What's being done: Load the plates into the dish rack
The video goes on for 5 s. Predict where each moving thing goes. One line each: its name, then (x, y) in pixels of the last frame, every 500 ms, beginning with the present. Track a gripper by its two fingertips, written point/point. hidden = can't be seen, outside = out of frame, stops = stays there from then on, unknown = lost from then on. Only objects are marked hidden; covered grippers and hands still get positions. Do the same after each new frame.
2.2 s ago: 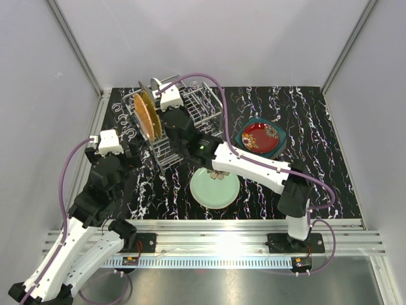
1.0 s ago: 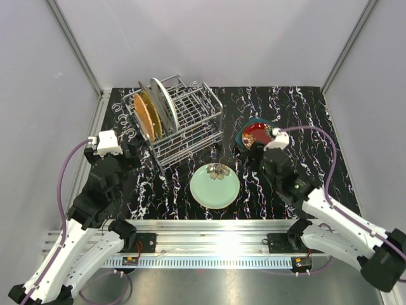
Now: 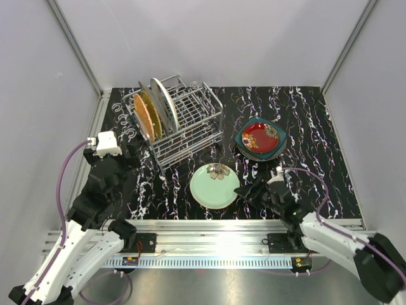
light green flower plate: (214, 186) (208, 183) (205, 181) (211, 178) (223, 172) (229, 157) (222, 133) (207, 122) (199, 116) (191, 110) (184, 106)
robot's right gripper: (235, 190)/(243, 197) (223, 184)/(229, 190) (221, 186)/(222, 187) (225, 188)/(226, 188) (240, 179)/(241, 179) (248, 159)/(248, 160) (244, 131)/(245, 131) (223, 117)/(224, 117) (214, 104)/(214, 104) (200, 91)/(201, 90) (189, 83)/(190, 82)

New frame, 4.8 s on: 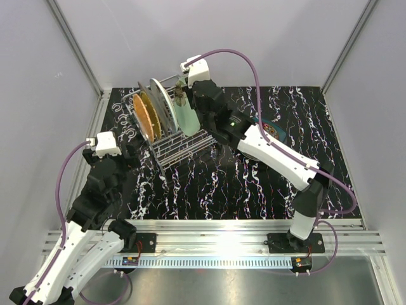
light green flower plate: (187, 107) (182, 105) (177, 103) (176, 103) (175, 102) (172, 103) stops
robot's right gripper: (195, 86)/(195, 86) (185, 80)/(185, 80) (180, 77)/(180, 77) (180, 76)/(181, 76) (179, 78)/(181, 77) (178, 81)/(179, 80) (172, 90)/(175, 88) (170, 98)/(175, 94) (171, 99)/(179, 93) (182, 97)/(192, 91) (248, 115)/(260, 114)

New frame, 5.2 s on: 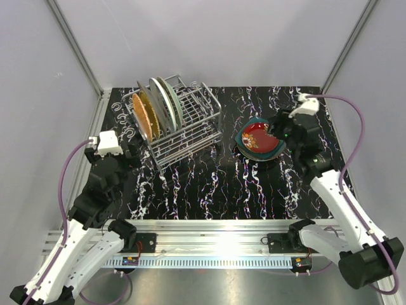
red floral plate: (260, 138) (260, 138) (260, 138) (260, 138) (260, 138) (260, 137) (261, 136) (264, 131) (253, 120) (229, 111) (210, 110)
robot's right gripper: (270, 119)/(282, 122) (281, 133)/(286, 140) (277, 137)/(282, 143) (275, 139)/(279, 144) (275, 139)/(278, 144) (275, 141)/(276, 142) (277, 140)/(277, 140) (282, 133)/(282, 133) (273, 123)/(273, 123) (246, 107)/(246, 107) (229, 105)/(229, 105)

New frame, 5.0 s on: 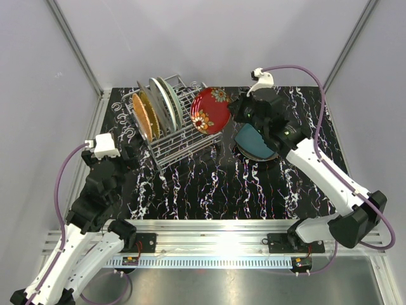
red floral plate: (211, 111) (206, 109) (198, 108) (193, 105) (189, 104) (185, 104) (180, 106) stops
robot's right gripper: (230, 105)/(230, 105) (223, 103)/(223, 103) (213, 101)/(213, 101) (208, 97)/(208, 97) (198, 94)/(200, 94) (189, 99)/(193, 98) (186, 101)/(192, 98) (192, 96)/(201, 94) (257, 112)/(267, 115) (289, 136)/(294, 143) (280, 140)/(285, 147)

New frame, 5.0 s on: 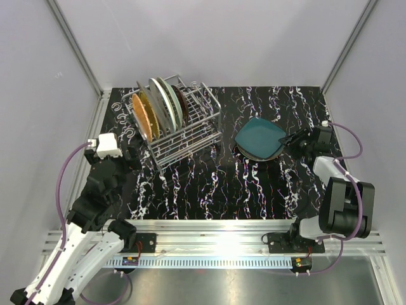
robot's right gripper: (280, 140)/(285, 147) (273, 141)/(280, 148) (272, 140)/(279, 148) (273, 142)/(277, 146) (275, 145)/(275, 146) (274, 147)/(274, 148) (272, 150)/(272, 151) (277, 150)/(277, 150) (282, 156)/(282, 156) (280, 156)/(280, 156) (277, 156)/(277, 156)

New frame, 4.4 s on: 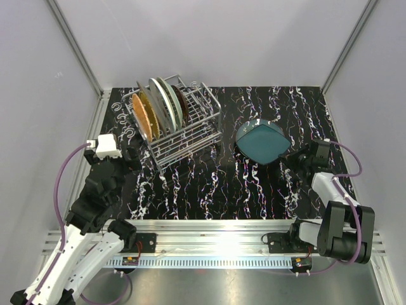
teal square plate: (263, 144) (262, 144) (257, 144) (255, 146) (245, 160) (241, 163) (241, 163) (242, 163) (241, 163) (245, 157) (246, 145)
robot's right gripper: (280, 156)/(280, 156) (277, 156)/(277, 156) (270, 158)/(270, 158) (266, 162)/(266, 162) (262, 172)/(262, 172) (261, 172)/(261, 172) (259, 168)/(265, 175) (251, 168)/(256, 174) (250, 166)/(252, 168) (256, 166)/(257, 167) (260, 144)/(261, 144)

